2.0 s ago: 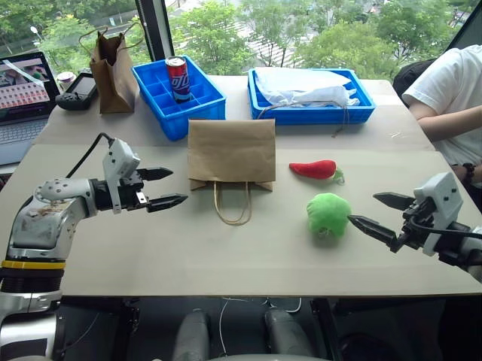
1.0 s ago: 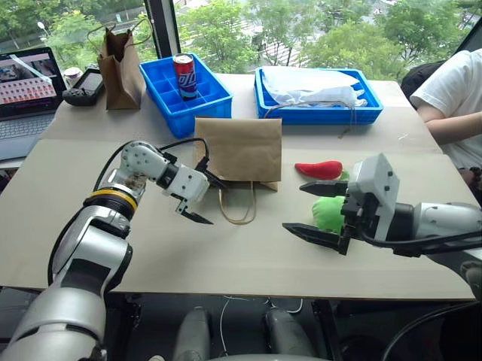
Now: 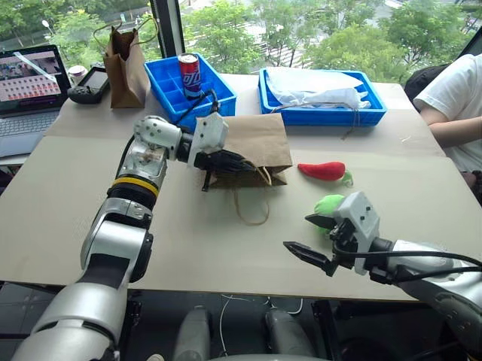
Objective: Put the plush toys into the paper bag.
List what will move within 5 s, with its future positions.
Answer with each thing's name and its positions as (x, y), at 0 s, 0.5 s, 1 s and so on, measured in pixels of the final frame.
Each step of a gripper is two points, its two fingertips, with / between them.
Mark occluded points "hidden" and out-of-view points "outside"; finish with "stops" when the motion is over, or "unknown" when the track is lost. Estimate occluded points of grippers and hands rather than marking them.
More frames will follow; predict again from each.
brown paper bag: (244, 151) (245, 160) (247, 169) (246, 172) (242, 157) (239, 153) (239, 160) (240, 167) (244, 172) (248, 175) (246, 176)
green plush toy: (332, 214) (332, 214) (332, 214) (332, 214) (332, 214) (332, 214) (332, 214) (332, 214) (337, 217) (336, 220) (366, 190)
left gripper: (254, 165)/(255, 169) (270, 164)/(271, 168) (287, 163)/(287, 167) (288, 152)/(288, 155) (258, 97)/(258, 100) (257, 68)/(257, 71) (258, 89)/(258, 92) (258, 110)/(258, 113) (266, 124)/(266, 127) (274, 136)/(274, 139) (280, 134)/(280, 137)
right gripper: (304, 217)/(282, 242) (285, 206)/(270, 223) (266, 194)/(257, 203) (258, 194)/(252, 200) (254, 197)/(251, 201) (256, 199)/(253, 202) (270, 195)/(268, 197) (285, 191)/(282, 193) (357, 178)/(348, 183) (344, 202)/(330, 211) (367, 181)/(364, 185)

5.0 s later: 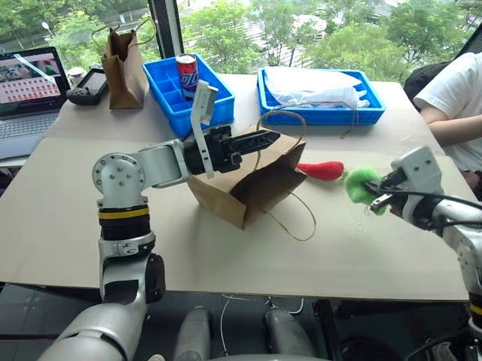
brown paper bag: (246, 176) (246, 173) (243, 176) (244, 180) (245, 183) (251, 185) (249, 183) (246, 182) stops
green plush toy: (366, 190) (286, 185) (253, 184) (250, 191) (253, 191) hidden hidden hidden hidden hidden (252, 188)
red chili plush toy: (327, 171) (327, 171) (327, 171) (327, 171) (327, 171) (330, 171) (334, 170) (346, 161) (300, 178) hidden (252, 198)
left gripper: (280, 134)/(280, 137) (290, 117)/(290, 120) (292, 119)/(292, 122) (291, 119)/(291, 123) (288, 120)/(288, 123) (282, 130)/(282, 133) (284, 127)/(284, 130) (284, 127)/(284, 130) (285, 133)/(285, 136) stops
right gripper: (367, 181)/(364, 185) (286, 180)/(282, 183) (249, 177)/(246, 180) (249, 173)/(240, 191) (255, 178)/(246, 194) (299, 170)/(286, 188) (321, 166)/(314, 182) (349, 153)/(349, 163) (303, 167)/(300, 173) (242, 188)/(238, 197) (305, 167)/(286, 181)

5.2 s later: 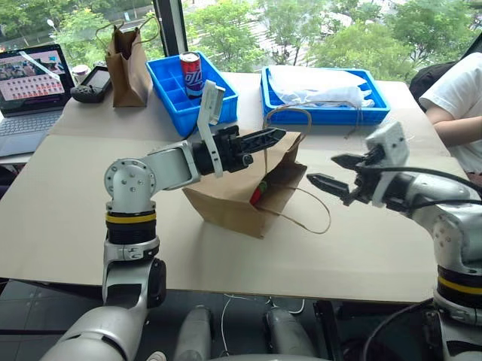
brown paper bag: (246, 186) (244, 185) (247, 178) (256, 157) (265, 171) (274, 185) (281, 196) (281, 196) (282, 196) (282, 194) (276, 190)
green plush toy: (252, 188) (251, 187) (250, 187) hidden hidden hidden (283, 199) (283, 199) (284, 199) (285, 199) hidden
red chili plush toy: (252, 198) (251, 197) (250, 196) hidden hidden hidden (263, 205) (263, 205) (264, 204) (265, 204) hidden
left gripper: (286, 131)/(286, 134) (287, 131)/(287, 134) (277, 119)/(277, 122) (249, 82)/(249, 85) (245, 83)/(245, 86) (241, 84)/(241, 87) (233, 90)/(234, 95) (208, 131)/(212, 144) (204, 166)/(211, 191) (228, 174)/(240, 200) (249, 186)/(264, 214)
right gripper: (331, 158)/(306, 175) (316, 198)/(315, 201) (314, 162)/(311, 165) (291, 72)/(288, 76) (298, 109)/(294, 112) (304, 145)/(300, 149) (321, 177)/(315, 182) (357, 195)/(340, 207) (331, 207)/(318, 219) (292, 202)/(288, 205) (282, 196)/(279, 199)

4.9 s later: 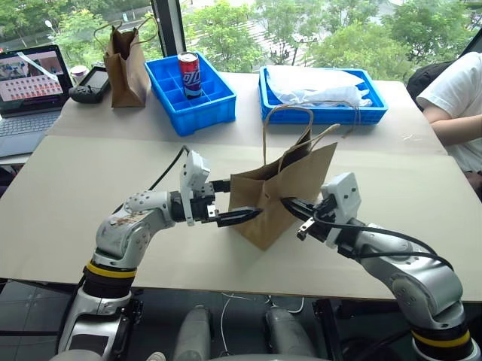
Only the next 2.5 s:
brown paper bag: (277, 190) (272, 189) (267, 189) (270, 193) (271, 198) (270, 199)
left gripper: (249, 184)/(263, 210) (253, 188)/(267, 211) (258, 191)/(270, 207) (249, 187)/(254, 198) (234, 177)/(237, 192) (224, 165)/(221, 187)
right gripper: (283, 197)/(280, 200) (277, 195)/(274, 198) (271, 193)/(268, 196) (305, 209)/(303, 212) (348, 229)/(345, 232) (373, 237)/(371, 240)

